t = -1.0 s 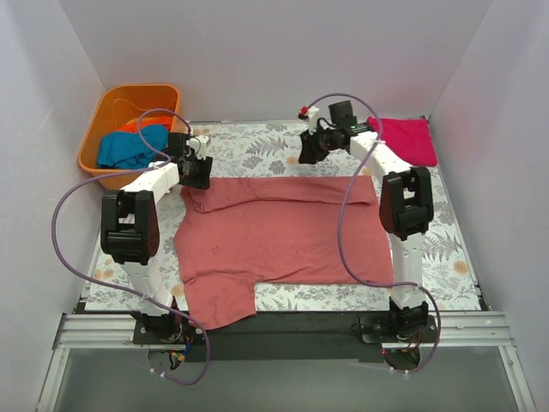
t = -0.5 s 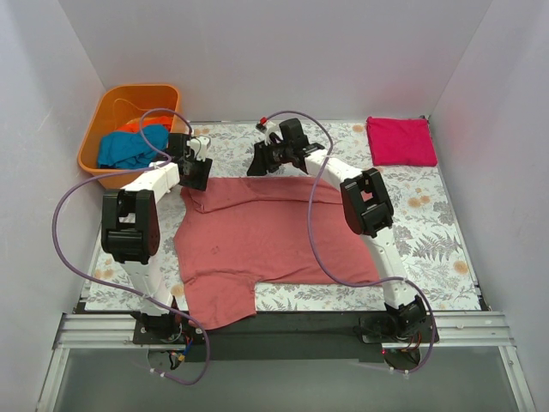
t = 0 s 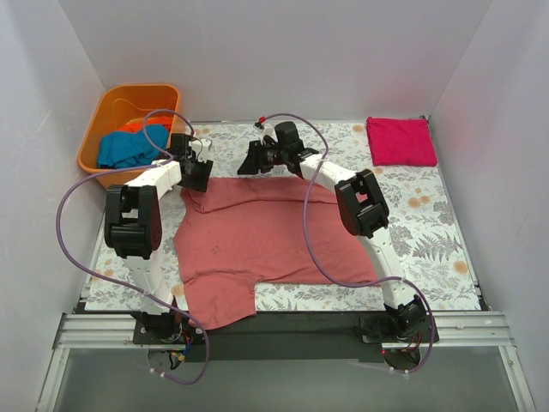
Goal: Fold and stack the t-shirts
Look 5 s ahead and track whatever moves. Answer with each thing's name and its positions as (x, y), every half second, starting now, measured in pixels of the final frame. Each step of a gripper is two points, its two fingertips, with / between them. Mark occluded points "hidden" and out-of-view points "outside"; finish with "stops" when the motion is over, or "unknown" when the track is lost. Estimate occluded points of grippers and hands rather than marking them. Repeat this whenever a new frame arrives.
robot's left gripper: (193, 186)/(206, 189) (194, 187)/(206, 190) (195, 188)/(206, 191) (200, 189)/(203, 190) (200, 190)/(202, 190) (202, 213)/(205, 214) (206, 214)/(213, 218) (230, 203)/(237, 207) (252, 201)/(260, 207) (254, 205)/(263, 212) (254, 206)/(260, 211)
robot's right gripper: (238, 171)/(245, 170) (240, 177)/(246, 177) (238, 179)/(244, 179) (239, 185)/(239, 185) (240, 192)/(240, 192) (243, 204)/(243, 204) (248, 218)/(251, 216) (324, 179)/(331, 174) (364, 189)/(371, 179) (364, 199)/(369, 188) (367, 201)/(370, 193)

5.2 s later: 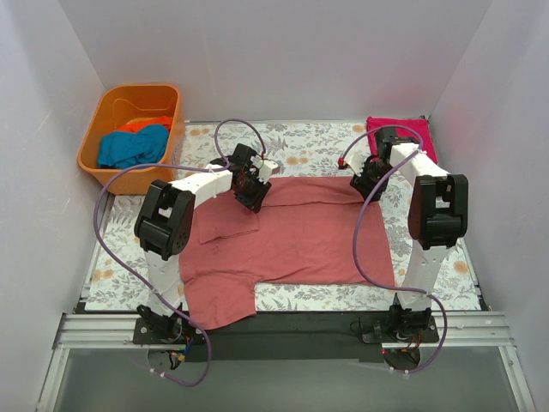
robot's left gripper: (254, 206)/(260, 211) (255, 208)/(256, 209) (252, 211)/(253, 212) (231, 200)/(241, 205) (196, 189)/(205, 190) (199, 213)/(207, 215) (197, 239)/(208, 240) (197, 243)/(208, 243) (200, 238)/(209, 238) (203, 240)/(205, 240) (201, 238)/(203, 238)
robot's right gripper: (367, 202)/(371, 192) (371, 195)/(371, 195) (374, 198)/(374, 198) (367, 186)/(370, 178) (340, 180)/(343, 177) (261, 215)/(263, 209) (254, 227)/(257, 221) (254, 228)/(258, 222) stops

